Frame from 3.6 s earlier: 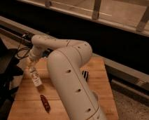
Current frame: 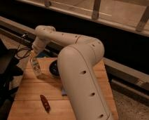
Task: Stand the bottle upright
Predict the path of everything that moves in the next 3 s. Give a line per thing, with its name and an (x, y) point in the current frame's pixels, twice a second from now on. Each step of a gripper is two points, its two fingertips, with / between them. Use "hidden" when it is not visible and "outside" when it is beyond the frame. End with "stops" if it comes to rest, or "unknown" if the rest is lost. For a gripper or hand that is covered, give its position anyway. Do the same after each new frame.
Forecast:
clear plastic bottle with white label: (36, 67) (37, 67) (37, 67) (37, 66) (38, 66) (39, 67) (40, 67)
robot's right gripper: (34, 57)/(35, 57) (36, 58)/(36, 57) (35, 58)/(36, 57) (34, 60)/(36, 56) (32, 63)/(39, 54) (33, 62)/(38, 54) (35, 58)/(36, 57)

